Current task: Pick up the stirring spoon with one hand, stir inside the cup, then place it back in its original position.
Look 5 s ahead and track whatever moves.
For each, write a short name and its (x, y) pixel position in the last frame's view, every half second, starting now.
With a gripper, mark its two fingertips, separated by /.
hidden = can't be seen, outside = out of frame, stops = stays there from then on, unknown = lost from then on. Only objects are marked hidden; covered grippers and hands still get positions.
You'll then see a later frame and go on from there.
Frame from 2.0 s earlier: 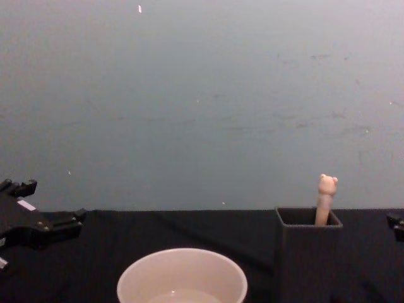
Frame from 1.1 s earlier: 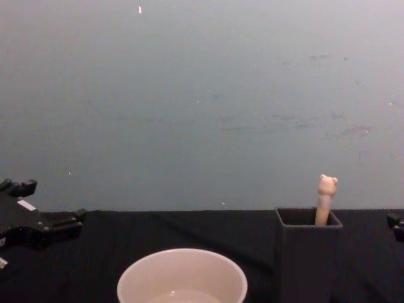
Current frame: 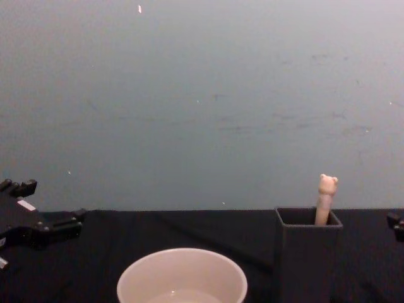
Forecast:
spoon with bear-shaped handle: (318, 242) (318, 242) (318, 242) (318, 242) (318, 242) (318, 242) (318, 242) (318, 242) (317, 241) (311, 221) (314, 159)
robot's right gripper: (395, 219)/outside (395, 219)/outside (394, 219)/outside (372, 220)/outside (337, 207)/(378, 190) (300, 196)/(340, 181) (296, 197)/(336, 182) (302, 194)/(328, 184) (313, 191)/(322, 187) (308, 164)/(317, 160) (319, 94)/(329, 92)

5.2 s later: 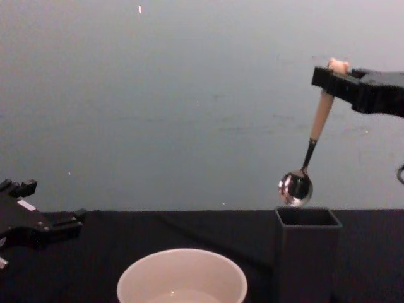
spoon with bear-shaped handle: (315, 134) (263, 162) (212, 190) (199, 212) (197, 233) (199, 252) (209, 261) (182, 267) (189, 250) (206, 246) (220, 259)
robot's right gripper: (319, 74)/(328, 72) (258, 86)/(268, 83) (203, 125)/(213, 120) (183, 175)/(192, 168) (179, 196)/(188, 188) (191, 199)/(200, 191) (204, 212)/(213, 203) (166, 215)/(176, 207) (181, 198)/(190, 191) (198, 196)/(207, 189) (211, 207)/(220, 198)

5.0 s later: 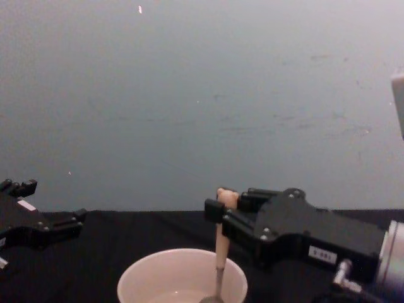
spoon with bear-shaped handle: (220, 259) (183, 264) (190, 244) (203, 251) (217, 258) (190, 262) (190, 247) (205, 244) (217, 261) (181, 263) (191, 254)
robot's right gripper: (211, 207)/(220, 198) (174, 209)/(183, 201) (182, 193)/(192, 186) (204, 192)/(214, 185) (209, 204)/(219, 196) (169, 210)/(179, 202) (183, 196)/(193, 190) (198, 192)/(208, 187) (209, 207)/(219, 200) (174, 207)/(185, 200) (190, 188)/(200, 182)

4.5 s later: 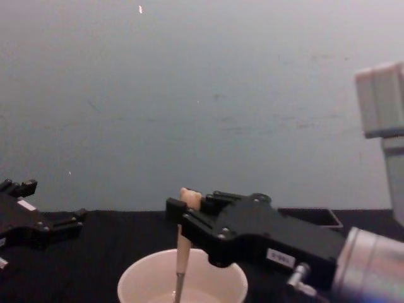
spoon with bear-shaped handle: (181, 263) (191, 254) (201, 245) (204, 231) (221, 183) (266, 127) (307, 124) (317, 157) (313, 190) (309, 221) (311, 232)
robot's right gripper: (174, 207)/(185, 200) (190, 188)/(200, 182) (198, 191)/(208, 186) (195, 184)/(205, 178) (215, 124)/(225, 119) (269, 54)/(279, 50) (311, 63)/(322, 59) (316, 96)/(326, 92) (311, 139)/(321, 136) (310, 164)/(321, 162) (311, 183)/(321, 181)

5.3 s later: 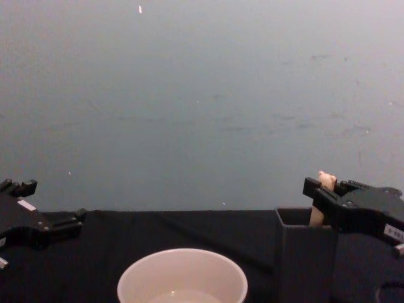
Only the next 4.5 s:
spoon with bear-shaped handle: (312, 239) (318, 244) (322, 243) stops
robot's right gripper: (311, 186)/(322, 184) (304, 186)/(325, 181) (293, 188)/(335, 178) (350, 104)/(400, 98) (362, 214)/outside (355, 244)/(402, 226) stops

